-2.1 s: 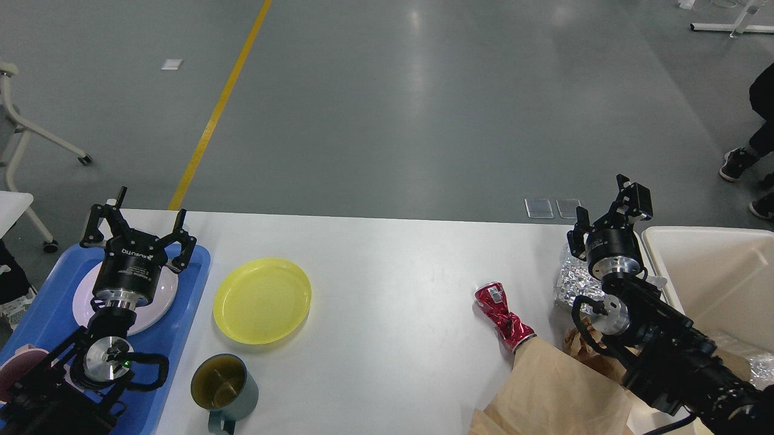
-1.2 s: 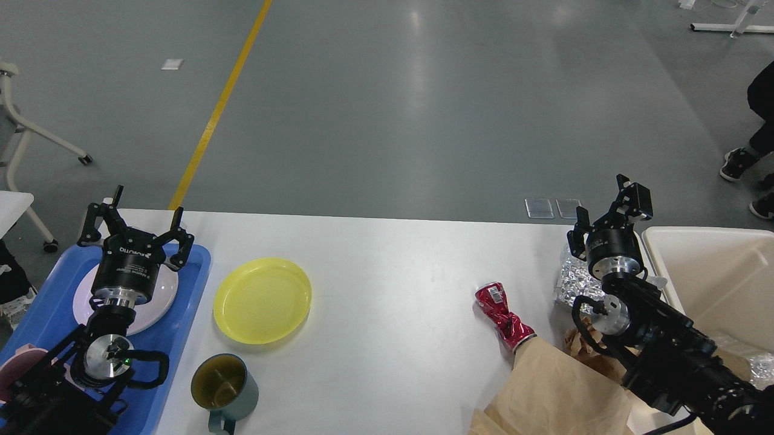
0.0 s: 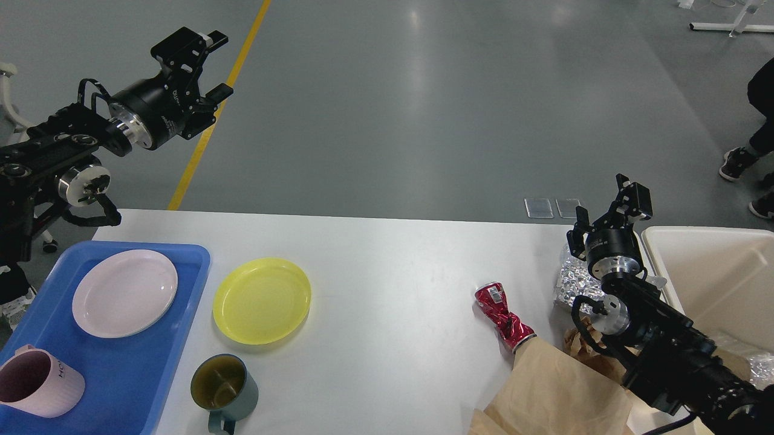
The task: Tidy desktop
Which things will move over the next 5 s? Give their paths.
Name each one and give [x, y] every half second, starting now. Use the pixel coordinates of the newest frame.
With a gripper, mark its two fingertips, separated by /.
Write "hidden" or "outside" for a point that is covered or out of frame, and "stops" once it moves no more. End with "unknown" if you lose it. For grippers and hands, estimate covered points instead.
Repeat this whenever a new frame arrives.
robot's left gripper: [225, 36]/[227, 84] outside/[286, 33] outside [360, 93]/[317, 104] [331, 183]/[288, 163] [351, 195]/[309, 176] [380, 161]/[334, 157] [338, 158]/[288, 147] [332, 174]/[281, 165] stops

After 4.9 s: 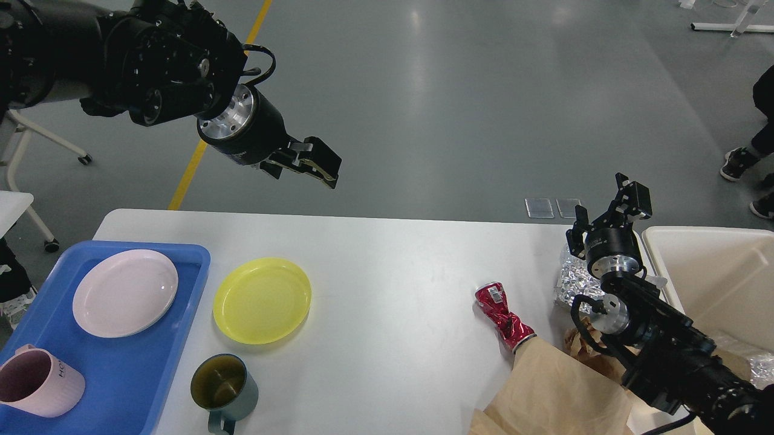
robot's left gripper: [334, 179]/[283, 169] [339, 194]/[289, 184] [332, 244]/[278, 239] [308, 318]/[251, 314] [236, 366]/[180, 355] [206, 386]/[152, 373] [201, 386]/[149, 375] [214, 386]/[162, 380] [211, 394]/[159, 390] [217, 393]/[176, 391] [205, 394]/[196, 394]

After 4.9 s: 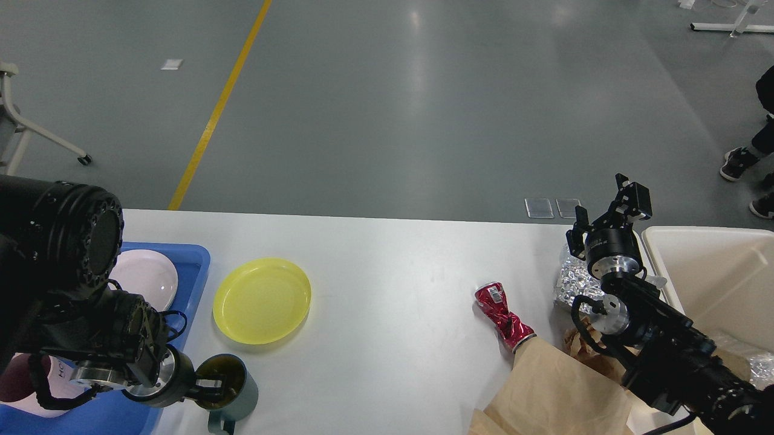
dark green mug: [225, 390] [219, 395] [205, 376] [165, 372] [125, 369] [107, 381] [102, 396] [110, 394] stops
robot's left gripper: [209, 394]/[191, 393] [200, 392]/[200, 392] [191, 383]/[191, 383] [121, 324]/[121, 324] [95, 357]/[95, 357] [83, 385]/[83, 385] [77, 397]/[76, 397] [111, 390]/[52, 394] [105, 367]/[42, 377] [195, 278]/[146, 300] [230, 310]/[192, 339]

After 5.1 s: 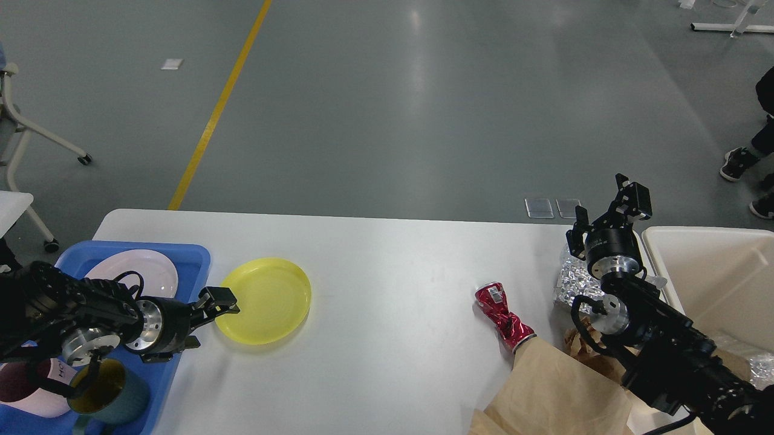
yellow plate: [262, 301] [262, 301] [262, 301] [262, 301] [262, 301] [266, 306] [270, 311] [243, 293] [174, 269] [126, 272] [109, 265]
robot's left gripper: [234, 308]/[198, 339] [246, 312]/[214, 343] [239, 316]/[210, 342] [235, 317]/[217, 333] [234, 326]/[223, 336] [227, 334]/[227, 335] [231, 340]/[231, 340] [194, 309]/[194, 309] [113, 261]/[113, 261] [71, 284]/[71, 284] [47, 281]/[47, 281]

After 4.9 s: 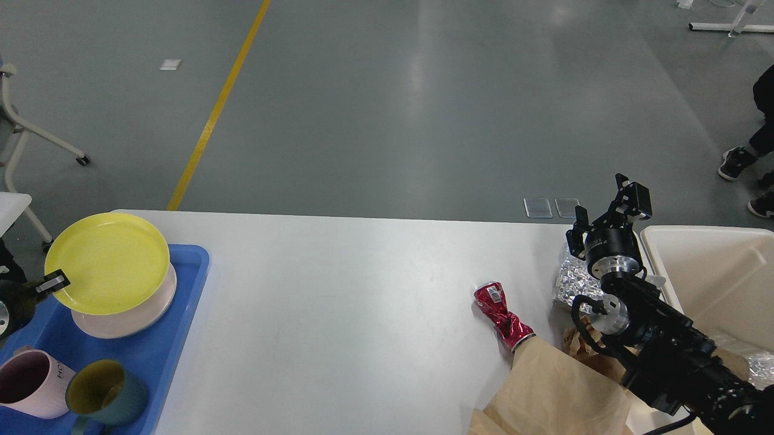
yellow plate: [108, 263] [118, 276] [122, 287] stops
robot's left gripper: [49, 279]/[49, 279] [62, 292]/[60, 293] [69, 304]/[58, 310] [82, 294]/[42, 316] [82, 241]/[43, 273] [74, 223]/[36, 258] [76, 236]/[38, 271] [97, 262]/[57, 296] [86, 269]/[46, 304] [87, 271]/[47, 305] [104, 221]/[76, 262]

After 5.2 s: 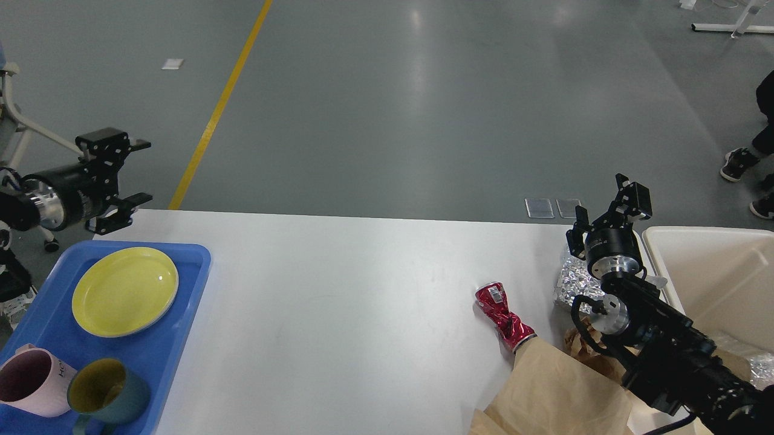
robot's left gripper: [139, 150]/[136, 198] [218, 142]/[257, 176] [235, 172]/[273, 200] [230, 160]/[270, 188] stops
robot's right gripper: [616, 173]/[579, 203] [616, 173]/[579, 203] [616, 173]/[579, 203] [616, 173]/[579, 203] [616, 173]/[579, 203] [616, 173]/[579, 203] [616, 173]/[580, 203] [616, 174]/[580, 203] [627, 171]/[585, 198] outside/[614, 41] outside

